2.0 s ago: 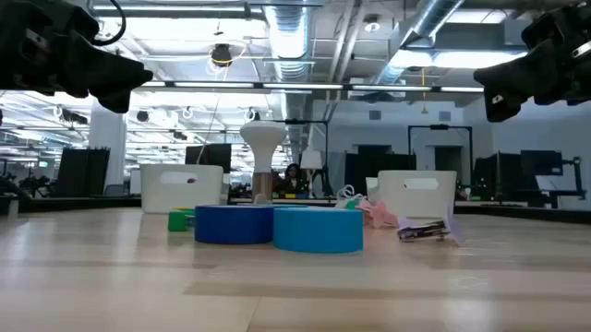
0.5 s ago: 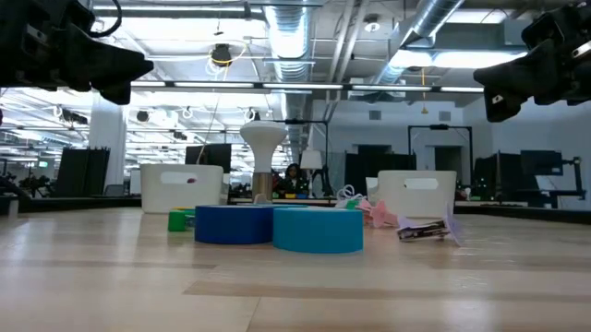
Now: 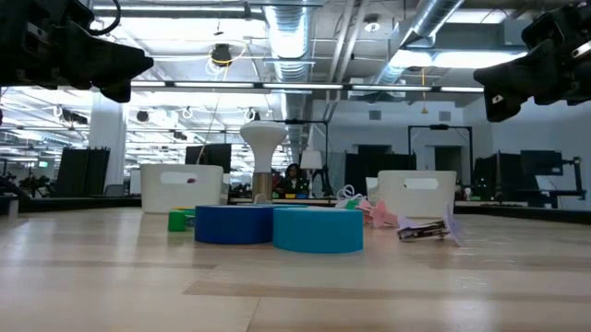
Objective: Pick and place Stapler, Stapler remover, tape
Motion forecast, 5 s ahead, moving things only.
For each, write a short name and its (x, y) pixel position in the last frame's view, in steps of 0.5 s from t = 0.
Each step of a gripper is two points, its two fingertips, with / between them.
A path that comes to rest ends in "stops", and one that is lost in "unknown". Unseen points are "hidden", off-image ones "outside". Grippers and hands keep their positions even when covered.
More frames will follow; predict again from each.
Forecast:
robot's left gripper: (154, 63)/(146, 56) (154, 61)/(146, 55) (154, 58)/(146, 52) (154, 57)/(146, 51) (157, 56)/(150, 49) (183, 66)/(180, 62) (203, 73)/(201, 71) stops
robot's right gripper: (475, 78)/(475, 78) (475, 79)/(475, 79) (475, 79)/(475, 79) (475, 79)/(475, 79) (472, 69)/(472, 69) (457, 76)/(457, 76) (420, 83)/(420, 83) (386, 119)/(386, 119) (401, 169)/(401, 169) (386, 182)/(382, 185) (386, 188)/(375, 192)

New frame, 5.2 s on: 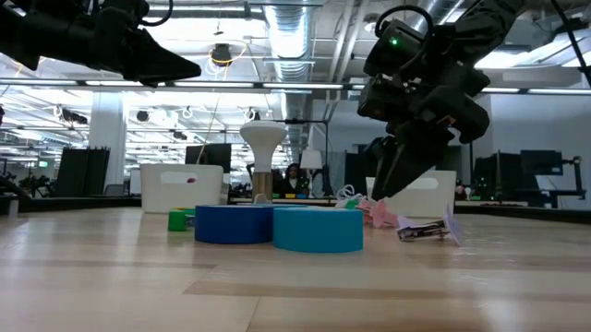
pink stapler: (377, 214) (377, 214) (375, 198) (382, 187) (396, 187) (410, 187) hidden hidden hidden hidden hidden
robot's right gripper: (389, 192)/(378, 196) (385, 214)/(375, 215) (372, 199)/(372, 200) (365, 128)/(364, 128) (395, 126)/(395, 126) (399, 173)/(400, 173) (399, 204)/(400, 203) (392, 175)/(394, 175) (380, 107)/(381, 109) (382, 85)/(379, 89) (372, 126)/(368, 127)

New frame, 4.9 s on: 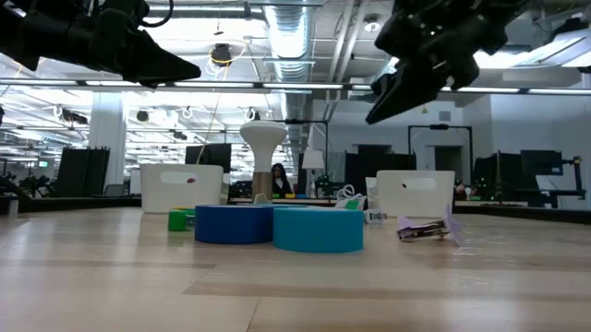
robot's left gripper: (202, 74)/(200, 72) (202, 73)/(201, 69) (202, 73)/(201, 70) (204, 74)/(202, 69) (254, 78)/(254, 77) (291, 100)/(292, 99) (326, 112)/(328, 111) (343, 108)/(343, 108) (340, 108)/(340, 108) (361, 121)/(362, 121) (347, 174)/(351, 173)
robot's right gripper: (374, 121)/(369, 122) (367, 101)/(365, 102) (342, 111)/(341, 111) (342, 118)/(342, 118) (358, 127)/(358, 127) (409, 100)/(409, 100) (435, 87)/(435, 87) (437, 87)/(437, 87) (437, 87)/(437, 87) (437, 88)/(437, 88) (438, 94)/(438, 94)

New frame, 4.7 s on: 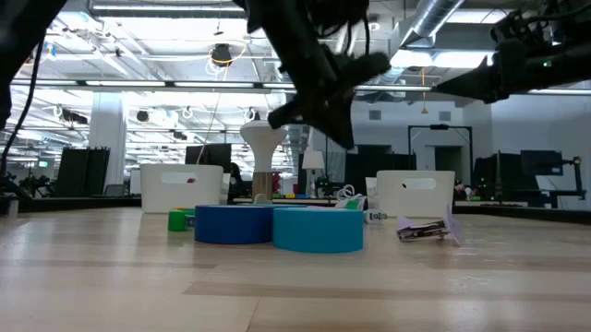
green staple remover: (352, 208) (352, 208) (352, 208) (352, 208) (352, 208) (351, 193) (321, 132) (267, 114) (213, 130) (167, 175) hidden
white plastic basket: (184, 189) (184, 189) (184, 189) (184, 189) (184, 189) (184, 189) (184, 189) (184, 189) (183, 189) (182, 187) (171, 188)
robot's left gripper: (351, 150)/(351, 150) (346, 175)/(357, 172) (338, 193)/(360, 187) (338, 212)/(359, 208) (347, 216)/(359, 215) (351, 206)/(359, 205) (329, 128)/(334, 127) (269, 90)/(273, 90) (198, 131)/(202, 133) (168, 175)/(172, 175) (169, 178)/(177, 178)

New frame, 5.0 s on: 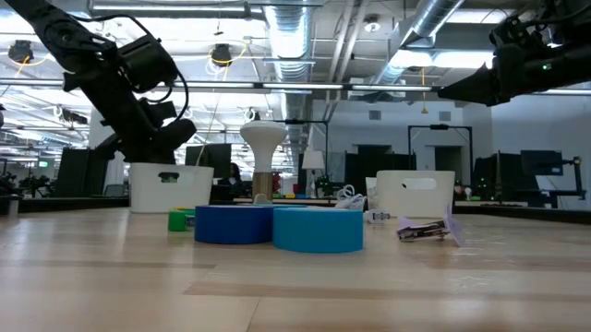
beige stapler: (256, 208) (256, 208) (256, 208) (256, 208) (256, 208) (256, 208) (257, 208) (258, 208) (243, 158) (208, 111) (137, 89)
robot's left gripper: (169, 178)/(177, 178) (210, 144)/(216, 142) (246, 99)/(246, 99) (247, 154)/(249, 152) (253, 177)/(258, 175) (250, 190)/(255, 188) (257, 205)/(263, 202) (265, 210)/(268, 209) (275, 180)/(276, 180) (225, 108)/(225, 107) (98, 114)/(98, 111)

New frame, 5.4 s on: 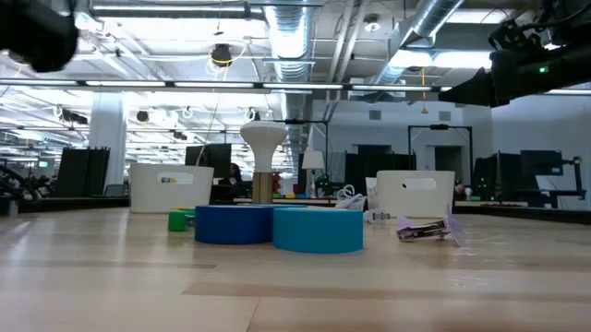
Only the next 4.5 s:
robot's left gripper: outside outside outside outside (96, 106)/(96, 106) (157, 151)/(158, 151) (195, 120)/(195, 120) (193, 161)/(193, 161) (203, 163)/(204, 163) (199, 162)/(199, 162)

